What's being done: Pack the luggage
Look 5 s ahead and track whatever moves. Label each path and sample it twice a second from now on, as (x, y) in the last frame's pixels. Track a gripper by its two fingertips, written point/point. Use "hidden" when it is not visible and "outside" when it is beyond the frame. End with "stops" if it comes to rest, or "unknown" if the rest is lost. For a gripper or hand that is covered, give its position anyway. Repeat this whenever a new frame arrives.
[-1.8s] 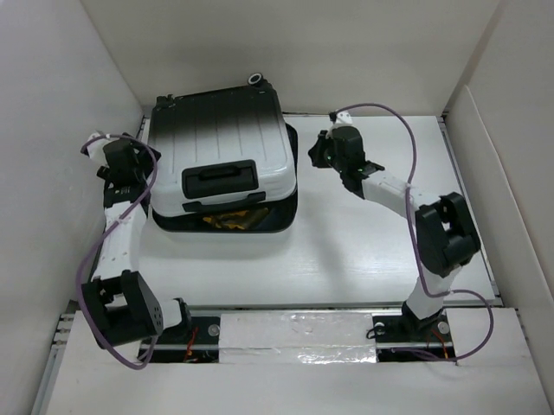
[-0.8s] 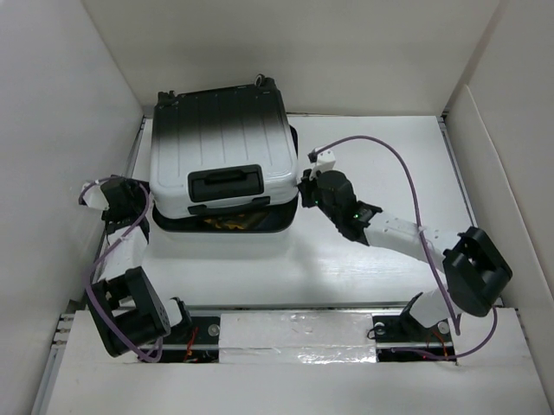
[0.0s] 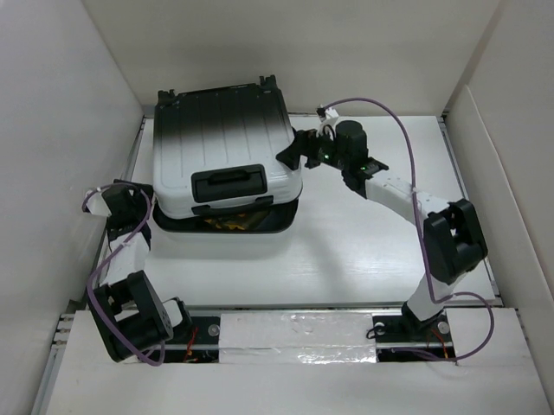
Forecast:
black and silver suitcase: (225, 157) (238, 156) (250, 155) (265, 156) (274, 158) (277, 159) (277, 159) (279, 160) (287, 164) (296, 162) (296, 161)
robot's left gripper: (142, 211)/(147, 187) (154, 220)/(157, 199) (167, 208)/(168, 203) (239, 225)/(241, 223) (253, 226)/(273, 225) (176, 91)/(188, 79) (183, 124)/(197, 114) (205, 148)/(217, 139) (204, 172)/(215, 160) (227, 211)/(244, 201) (180, 147)/(198, 126)
robot's right gripper: (277, 157)/(296, 151) (276, 180)/(276, 180) (321, 168)/(331, 167) (348, 157)/(361, 159) (382, 171)/(384, 171) (365, 193)/(371, 195) (357, 203)/(367, 206) (346, 196)/(356, 198) (357, 163)/(367, 165) (358, 126)/(375, 131) (380, 109)/(401, 116)

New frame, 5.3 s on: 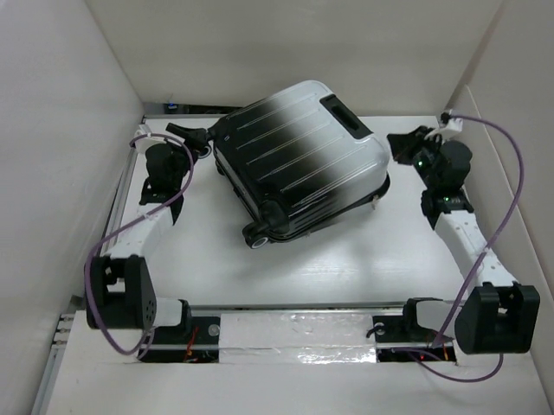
black and silver suitcase: (297, 161) (297, 161) (299, 160) (297, 151) (303, 149) (308, 147) stops
robot's left gripper: (189, 151)/(202, 130) (202, 150)/(211, 132) (208, 139)/(213, 127) (200, 130)/(207, 121) (214, 172)/(223, 166) (219, 168)/(229, 163) (218, 158)/(229, 152) (210, 162)/(229, 149) (202, 153)/(215, 144) (231, 159)/(232, 159) (273, 185)/(273, 185)
robot's right gripper: (387, 134)/(388, 135) (355, 179)/(366, 178) (354, 210)/(356, 210) (356, 197)/(359, 198) (375, 156)/(379, 158) (379, 166)/(385, 169) (370, 194)/(372, 194) (361, 191)/(367, 190) (357, 194)/(362, 192) (354, 211)/(355, 212) (358, 207)/(358, 207)

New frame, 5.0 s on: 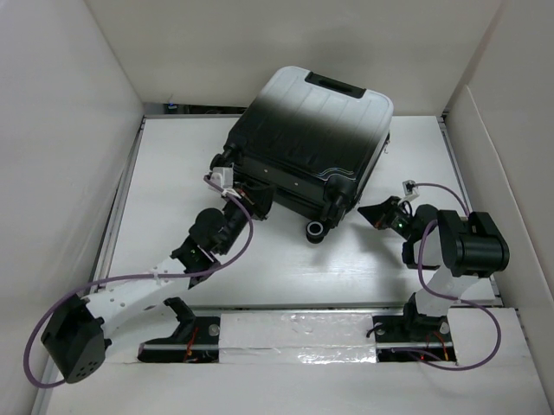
robot's left gripper: (273, 185)/(273, 185) (291, 217)/(300, 219) (311, 214)/(327, 221) (326, 210)/(342, 219) (334, 208)/(347, 214) (338, 197)/(349, 201) (341, 197)/(351, 200) (334, 196)/(353, 202) (208, 146)/(228, 136) (200, 158)/(220, 149) (214, 142)/(225, 139)
robot's right gripper: (358, 207)/(358, 207) (357, 195)/(362, 193) (356, 193)/(358, 192) (356, 194)/(356, 194) (355, 199)/(355, 199) (346, 214)/(346, 214) (337, 220)/(337, 220) (318, 218)/(318, 218) (309, 228)/(309, 228) (309, 231)/(309, 231) (306, 233)/(310, 232)

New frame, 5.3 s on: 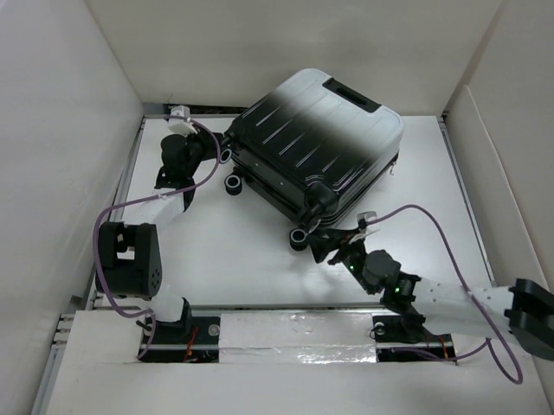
black and silver suitcase: (314, 149) (316, 149) (317, 148) (325, 153) (332, 159) (324, 159) (323, 158) (321, 158) (320, 156) (321, 155) (324, 156)
robot's left gripper: (220, 135)/(221, 135) (218, 151)/(235, 147) (221, 146)/(236, 143) (224, 156)/(240, 154) (254, 190)/(271, 192) (266, 217)/(283, 221) (267, 215)/(285, 220) (266, 212)/(284, 216) stops
robot's right gripper: (308, 234)/(327, 228) (346, 221)/(349, 220) (344, 220)/(352, 219) (354, 212)/(363, 212) (392, 203)/(401, 206) (395, 190)/(403, 192) (391, 209)/(391, 209) (372, 209)/(378, 209) (373, 208)/(376, 208) (373, 207)/(379, 207) (372, 208)/(372, 208)

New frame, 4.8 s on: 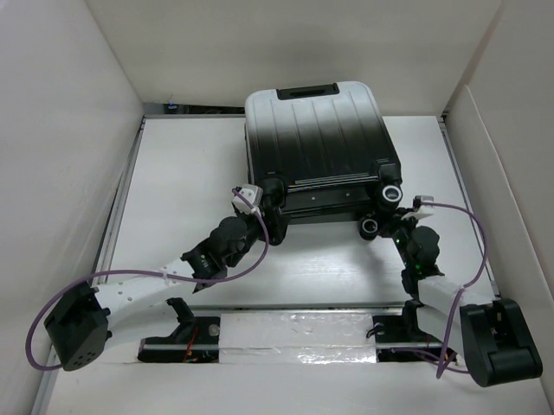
black and silver suitcase: (321, 155) (331, 158) (340, 159) (340, 159) (340, 159) stops
robot's left gripper: (269, 210)/(287, 214) (277, 207)/(294, 212) (290, 209)/(306, 214) (279, 200)/(302, 206) (264, 210)/(264, 210) (289, 234)/(296, 237) (295, 220)/(302, 221) (290, 216)/(290, 216) (279, 224)/(279, 224) (279, 218)/(279, 218) (265, 222)/(284, 225)
robot's right gripper: (377, 207)/(377, 207) (352, 219)/(352, 219) (291, 225)/(291, 225) (283, 235)/(298, 228) (307, 231)/(307, 230) (313, 221)/(322, 217) (313, 222)/(322, 218) (291, 217)/(317, 206) (277, 209)/(301, 205) (305, 197)/(327, 196) (383, 180)/(386, 181)

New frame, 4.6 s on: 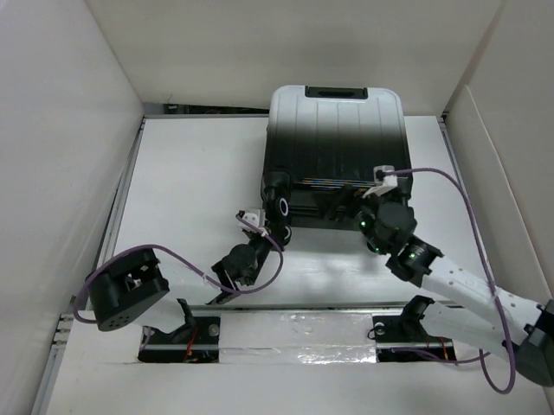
black and silver suitcase: (336, 161) (336, 161) (336, 161) (336, 161) (332, 161) (323, 165) (323, 168) (323, 167) (323, 167) (324, 166) (328, 162)
robot's left gripper: (280, 217)/(282, 217) (263, 224)/(281, 227) (234, 180)/(251, 175) (239, 170)/(254, 162) (242, 174)/(257, 166) (248, 204)/(267, 199) (274, 210)/(296, 211) (277, 204)/(277, 204) (290, 231)/(293, 232) (299, 235)/(304, 237) (307, 229)/(313, 231)
robot's right gripper: (314, 191)/(337, 190) (390, 180)/(393, 180) (426, 169)/(434, 172) (407, 166)/(415, 170) (394, 144)/(402, 146) (380, 127)/(392, 127) (372, 110)/(391, 105) (358, 216)/(358, 216) (327, 243)/(331, 240) (325, 240)/(332, 236) (325, 241)/(325, 240)

